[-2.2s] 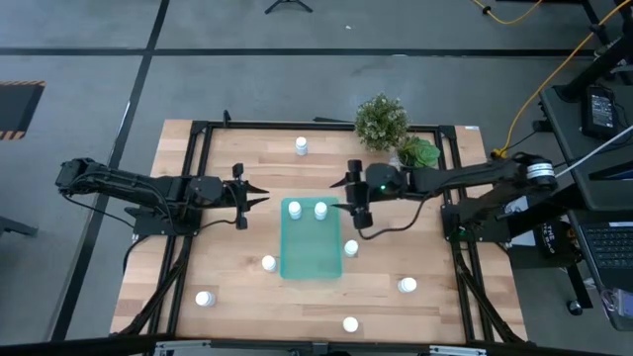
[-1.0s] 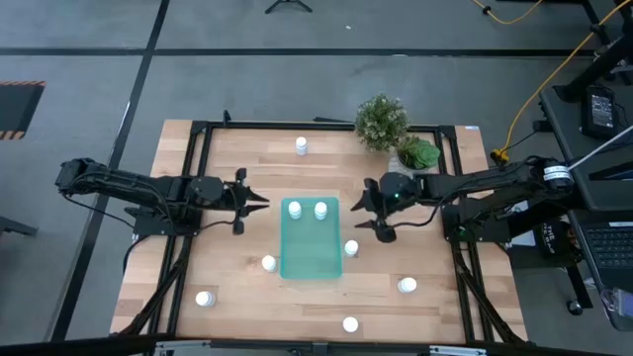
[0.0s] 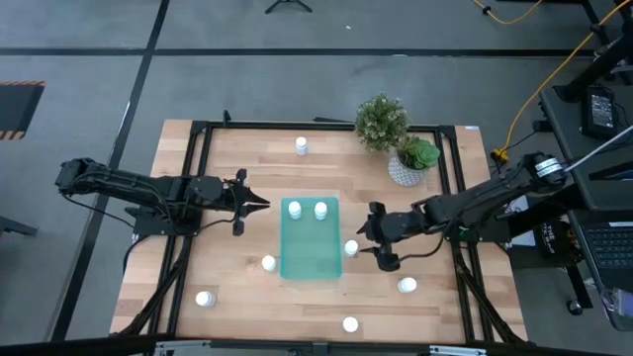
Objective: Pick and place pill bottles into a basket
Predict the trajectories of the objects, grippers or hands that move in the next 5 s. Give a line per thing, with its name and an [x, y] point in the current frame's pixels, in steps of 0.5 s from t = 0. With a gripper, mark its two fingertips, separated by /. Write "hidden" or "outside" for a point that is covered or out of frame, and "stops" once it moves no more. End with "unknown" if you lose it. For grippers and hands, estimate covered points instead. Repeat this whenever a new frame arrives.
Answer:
white pill bottle: [351, 248] [351, 248] [351, 248] [351, 248] [352, 246] [348, 232] [338, 226] [329, 221] [320, 215] [309, 210] [309, 207]
robot's right gripper: [360, 252]/[357, 235] [356, 256]/[354, 240] [352, 259]/[350, 243] [351, 258]/[348, 244] [352, 255]/[350, 245] [354, 236]/[352, 225] [341, 230]/[339, 219] [330, 225]/[327, 215] [322, 225]/[318, 216] [309, 215]/[305, 205] [308, 212]/[305, 203]

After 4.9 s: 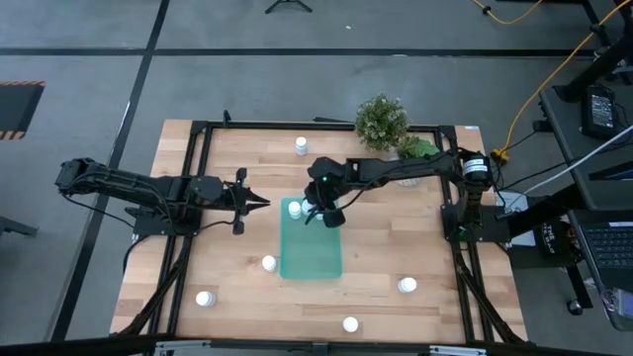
robot's left gripper: [270, 203]/[270, 204] [270, 203]/[270, 205] [270, 203]/[270, 205] [270, 203]/[270, 205] [270, 203]/[270, 205] [270, 203]/[270, 205] [270, 203]/[270, 205] [270, 203]/[270, 205] [269, 200]/[269, 203] [269, 200]/[269, 202] [270, 189]/[271, 201]
robot's right gripper: [309, 212]/[306, 202] [308, 214]/[305, 206] [310, 214]/[307, 206] [310, 214]/[307, 204] [310, 214]/[307, 204] [310, 214]/[307, 204] [310, 216]/[306, 202] [310, 212]/[306, 197] [320, 185]/[319, 181] [329, 178]/[328, 177] [333, 181]/[333, 181]

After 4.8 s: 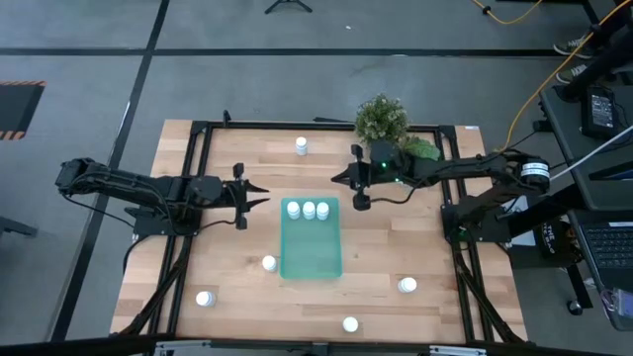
robot's left gripper: [270, 192]/[270, 199] [268, 184]/[271, 201] [271, 164]/[277, 178] [289, 142]/[296, 155] [301, 133]/[308, 146] [300, 134]/[307, 146] [295, 130]/[303, 141] [298, 134]/[306, 145] stops

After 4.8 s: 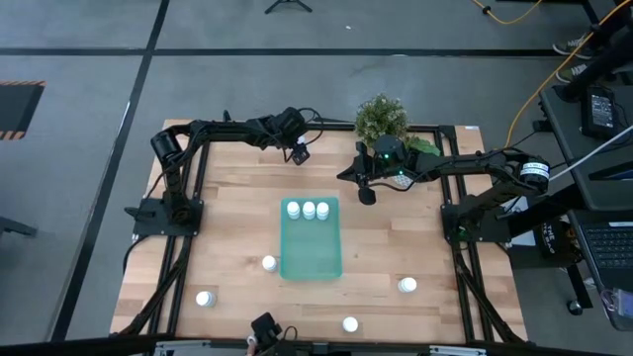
white pill bottle: [301, 146] [301, 146] [299, 145] [297, 150] [298, 173] [300, 210] [297, 225] stops
robot's left gripper: [297, 136]/[304, 147] [300, 139]/[304, 146] [301, 141]/[305, 149] [299, 133]/[301, 142] [298, 166]/[299, 176] [302, 207]/[301, 217] [299, 216]/[299, 226] stops

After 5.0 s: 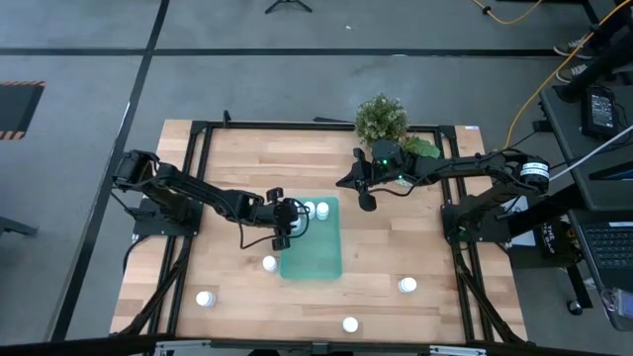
robot's left gripper: [294, 216]/[296, 226] [293, 215]/[295, 226] [295, 217]/[296, 227] [294, 215]/[296, 228] [294, 213]/[295, 227] [278, 205]/[278, 216] [268, 205]/[269, 208] [269, 231]/[269, 231] [274, 229]/[272, 236] [277, 229]/[269, 245] [275, 238]/[270, 256]

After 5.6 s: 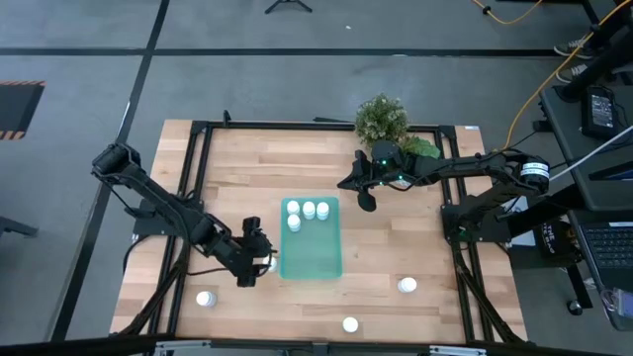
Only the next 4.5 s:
white pill bottle: [269, 263] [269, 263] [270, 264] [270, 264] [270, 263] [270, 262] [275, 257] [289, 246] [302, 235] [310, 228]
robot's left gripper: [272, 247]/[271, 265] [269, 253]/[268, 271] [269, 254]/[267, 271] [270, 253]/[269, 270] [271, 254]/[271, 268] [272, 255]/[271, 265] [267, 251]/[266, 262] [266, 235]/[265, 246] [293, 222]/[292, 233] [311, 217]/[310, 227]

